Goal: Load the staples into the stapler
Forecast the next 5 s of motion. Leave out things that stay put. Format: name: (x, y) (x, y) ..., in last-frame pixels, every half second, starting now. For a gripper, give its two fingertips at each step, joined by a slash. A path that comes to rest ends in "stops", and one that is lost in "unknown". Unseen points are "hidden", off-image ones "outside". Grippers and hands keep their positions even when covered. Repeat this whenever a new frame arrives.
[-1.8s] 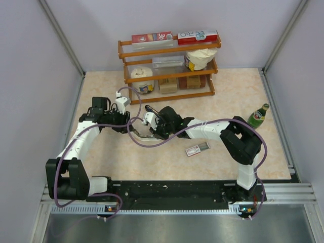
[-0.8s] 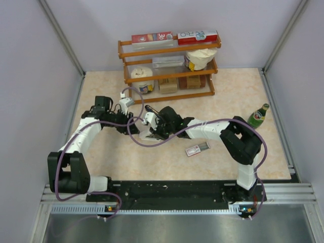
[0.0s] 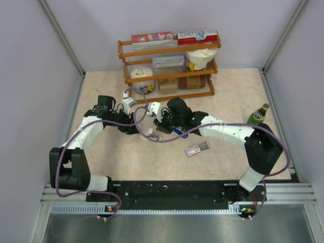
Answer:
robot's left gripper: (136, 129)/(141, 132) (137, 129)/(142, 132) (137, 129)/(142, 133) (137, 130)/(142, 133) (137, 130)/(142, 133) (137, 130)/(142, 133) (137, 129)/(143, 134) (145, 126)/(149, 136) (148, 130)/(149, 138) (149, 130)/(149, 138) (147, 129)/(148, 142)
robot's right gripper: (156, 129)/(157, 127) (149, 128)/(150, 126) (148, 129)/(148, 128) (150, 129)/(150, 128) (150, 129)/(150, 128) (153, 131)/(153, 129) (162, 125)/(163, 122) (187, 114)/(190, 111) (193, 115)/(196, 113) stops

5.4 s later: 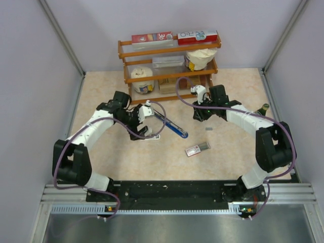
grey staple strip: (209, 129) (209, 129) (209, 129) (209, 129) (209, 129) hidden hidden hidden (205, 127) (195, 123) (181, 123)
robot's left gripper: (142, 123)/(145, 138) (116, 115)/(128, 126) (114, 119)/(127, 130) (115, 121)/(128, 132) (116, 121)/(128, 132) (116, 122)/(129, 132) stops
robot's right gripper: (194, 117)/(197, 115) (194, 117)/(197, 115) (196, 118)/(200, 115) (200, 121)/(204, 118) (206, 126)/(209, 121) (208, 128)/(209, 124) (207, 131)/(209, 127) (207, 131)/(208, 129) (206, 130)/(207, 129) (192, 121)/(192, 119) (176, 122)/(177, 121)

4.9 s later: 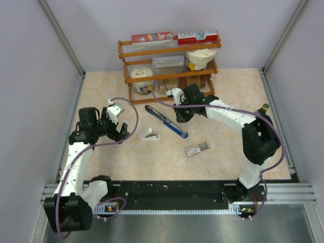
grey staple strip: (181, 123) (180, 126) (181, 128) (181, 129) stops
robot's right gripper: (178, 121)/(179, 120) (177, 123)/(178, 122) (178, 126)/(179, 125) (178, 126)/(180, 125) stops

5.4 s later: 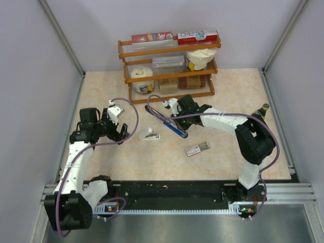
robot's left gripper: (118, 125)/(130, 135) (118, 125)/(130, 135) (117, 124)/(130, 135) (114, 106)/(127, 114) (123, 100)/(135, 106) (135, 99)/(146, 104) (140, 100)/(151, 105) (143, 102)/(154, 107) (140, 109)/(151, 113) (143, 111)/(154, 114) (145, 109)/(155, 112)
robot's right gripper: (178, 129)/(180, 127) (178, 129)/(180, 127) (179, 130)/(181, 127) (179, 132)/(180, 130) (180, 133)/(181, 130) (181, 132)/(183, 129) (182, 133)/(184, 130) stops

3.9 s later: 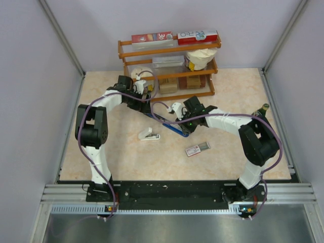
blue stapler: (167, 123) (168, 123) (168, 123) (171, 123) (172, 123) (171, 122) (170, 122) (170, 122) (170, 122) (171, 123) (174, 124)
robot's left gripper: (140, 109)/(151, 112) (143, 110)/(153, 114) (145, 110)/(154, 113) (151, 100)/(159, 106) (164, 110)/(169, 116) (155, 97)/(161, 105) (148, 100)/(157, 104) (145, 98)/(156, 103) (145, 101)/(156, 105) (151, 105)/(160, 109) (161, 106)/(167, 112)

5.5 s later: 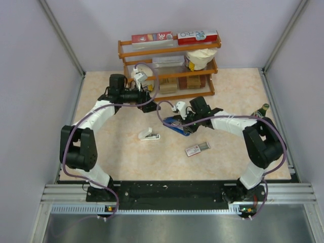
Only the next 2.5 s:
robot's left gripper: (154, 101)/(161, 108) (148, 102)/(154, 110) (142, 105)/(149, 113) (128, 100)/(139, 111) (102, 96)/(122, 103) (102, 96)/(121, 103)
robot's right gripper: (184, 130)/(185, 128) (185, 130)/(187, 128) (186, 130)/(188, 125) (190, 118)/(201, 103) (216, 92)/(238, 83) (229, 85)/(255, 81)

